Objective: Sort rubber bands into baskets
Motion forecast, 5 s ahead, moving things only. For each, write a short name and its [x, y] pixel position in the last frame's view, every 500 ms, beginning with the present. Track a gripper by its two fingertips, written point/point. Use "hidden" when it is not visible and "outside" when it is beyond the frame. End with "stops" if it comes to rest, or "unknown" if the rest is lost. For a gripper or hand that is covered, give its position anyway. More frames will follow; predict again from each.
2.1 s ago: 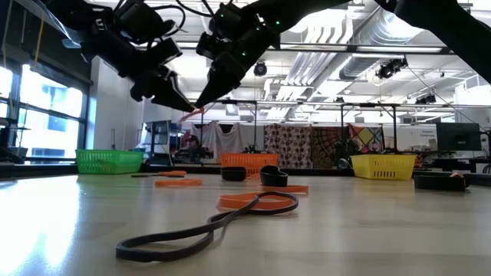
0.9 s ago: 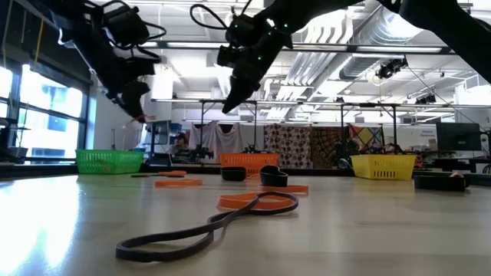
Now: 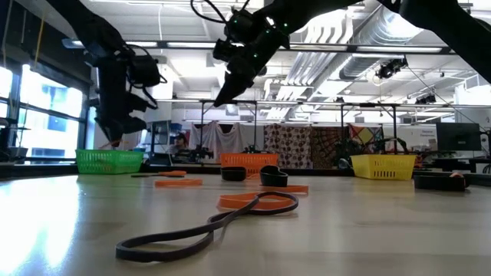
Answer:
wide black rubber band: [233, 173] [233, 173] [233, 173] [233, 173] [233, 173] [233, 173] [235, 173] [238, 148] [274, 134] [359, 146] [386, 153]
robot's left gripper: [115, 143]/[116, 144] [124, 132]/[129, 135] [177, 98]/[179, 99] [214, 65]/[214, 65] [202, 76]/[202, 76] [198, 79]/[198, 79] [198, 80]/[198, 79] stops
robot's right gripper: [216, 105]/[216, 105] [222, 114]/[222, 114] [260, 110]/[260, 110] [252, 123]/[254, 124] [242, 144]/[249, 144] [236, 166]/[244, 164] [241, 180]/[243, 179] [234, 161]/[234, 161] [281, 125]/[281, 125] [361, 141]/[361, 141] [385, 162]/[385, 162]

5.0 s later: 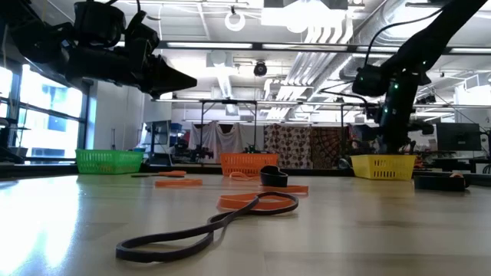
wide black rubber band: [440, 183] [440, 183] [440, 183] [440, 183] [440, 183] [440, 183] [439, 183] [437, 182] [367, 156] [336, 150] [364, 135]
robot's left gripper: [197, 83]/[197, 83] [197, 83]/[197, 83] [197, 83]/[197, 83] [197, 83]/[197, 83] [197, 83]/[197, 83] [197, 83]/[197, 83] [197, 83]/[197, 83] [197, 83]/[197, 83] [197, 85]/[197, 85] [191, 105]/[191, 105] [182, 121]/[182, 120]
robot's right gripper: [385, 162]/[385, 162] [381, 165]/[391, 164] [373, 140]/[378, 140] [368, 137]/[369, 137] [406, 140]/[407, 141] [434, 150]/[438, 151] [451, 181]/[453, 177] [441, 186]/[441, 186] [369, 156]/[369, 156] [338, 147]/[338, 147] [366, 132]/[366, 132]

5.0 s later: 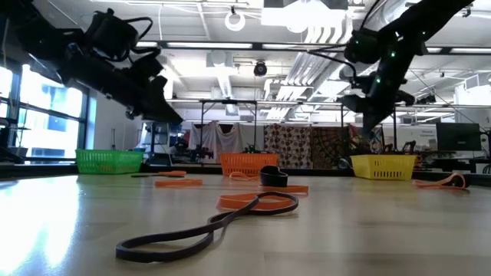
wide black rubber band: [364, 135] [376, 149] hidden hidden hidden hidden hidden hidden hidden hidden hidden
thin black rubber band: [157, 176] [157, 176] [157, 176] [157, 176] [157, 176] [158, 176] [159, 176] [159, 176] [161, 174] [179, 161] [215, 143]
robot's left gripper: [182, 121]/[182, 120] [179, 125]/[179, 125] [175, 132]/[178, 132] [166, 157]/[171, 158] [166, 173]/[172, 175] [169, 174]/[170, 175] [182, 155]/[182, 155] [176, 169]/[177, 171] [180, 180]/[180, 181] [209, 146]/[209, 146] [227, 119]/[227, 119]
robot's right gripper: [366, 132]/[366, 132] [377, 147]/[377, 147] [378, 155]/[380, 155] [372, 154]/[381, 152] [362, 151]/[370, 149] [356, 135]/[365, 134] [346, 112]/[354, 114] [342, 110]/[349, 112] [342, 110]/[349, 111] [341, 109]/[348, 111] [338, 105]/[344, 107]

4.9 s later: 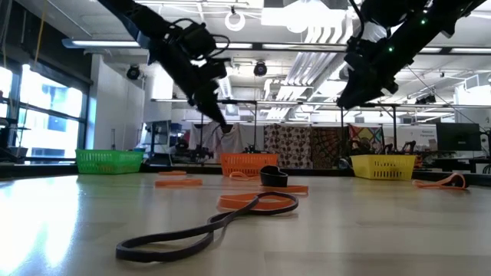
thin black rubber band: [213, 143] [224, 143] [236, 143] [245, 143] hidden hidden hidden hidden hidden hidden hidden
orange rubber band: [178, 182] [178, 182] [178, 182] [178, 182] [178, 182] [178, 182] [178, 182] [178, 182] [178, 182] [178, 176] [175, 156]
robot's left gripper: [223, 125]/[223, 125] [240, 90]/[240, 90] [251, 108]/[251, 108] [247, 123]/[247, 123] [257, 119]/[258, 118] [260, 109]/[261, 108] [213, 108]/[212, 106] [182, 138]/[180, 136] [169, 177]/[167, 176] [168, 183]/[168, 185] [176, 145]/[176, 145]
robot's right gripper: [339, 106]/[345, 108] [336, 103]/[342, 105] [335, 102]/[342, 105] [335, 103]/[342, 105] [336, 103]/[342, 106] [328, 98]/[334, 101] [316, 109]/[322, 111] [313, 108]/[318, 110] stops

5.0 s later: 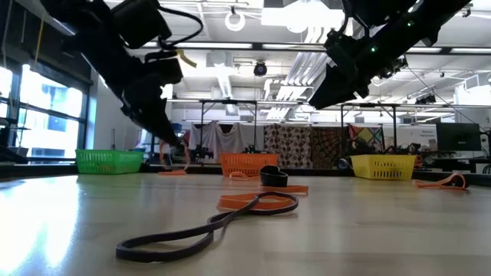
orange rubber band: [175, 156] [141, 137] [115, 136] hidden hidden hidden hidden hidden hidden hidden hidden
robot's left gripper: [176, 145]/[176, 145] [149, 121]/[149, 121] [119, 124]/[119, 124] [111, 146]/[111, 146] [120, 149]/[121, 150] [120, 135]/[125, 140] [157, 132]/[162, 134] [161, 156]/[165, 157] [157, 172]/[159, 175] [161, 173]/[161, 173] [165, 141]/[165, 141]

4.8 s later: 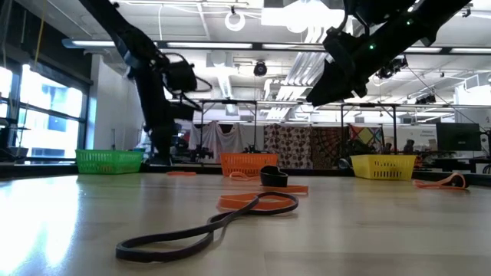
orange rubber band: [181, 174] [181, 174] [181, 174] [176, 161] [171, 148] [144, 137] hidden hidden hidden hidden hidden
robot's left gripper: [167, 161]/[167, 161] [136, 124]/[136, 124] [173, 145]/[174, 145] [176, 171]/[178, 173] [175, 162]/[175, 162] [137, 122]/[137, 122] [117, 141]/[117, 141] [122, 145]/[125, 147] [154, 124]/[159, 125] [180, 94]/[183, 92] [183, 89]/[185, 86]
robot's right gripper: [308, 101]/[313, 105] [307, 101]/[313, 105] [306, 99]/[312, 104] [307, 99]/[312, 104] [308, 101]/[313, 105] [308, 101]/[313, 106] [308, 101]/[313, 106] [308, 101]/[313, 106] [299, 97]/[302, 103] [285, 120]/[288, 128] [268, 142]/[274, 149]

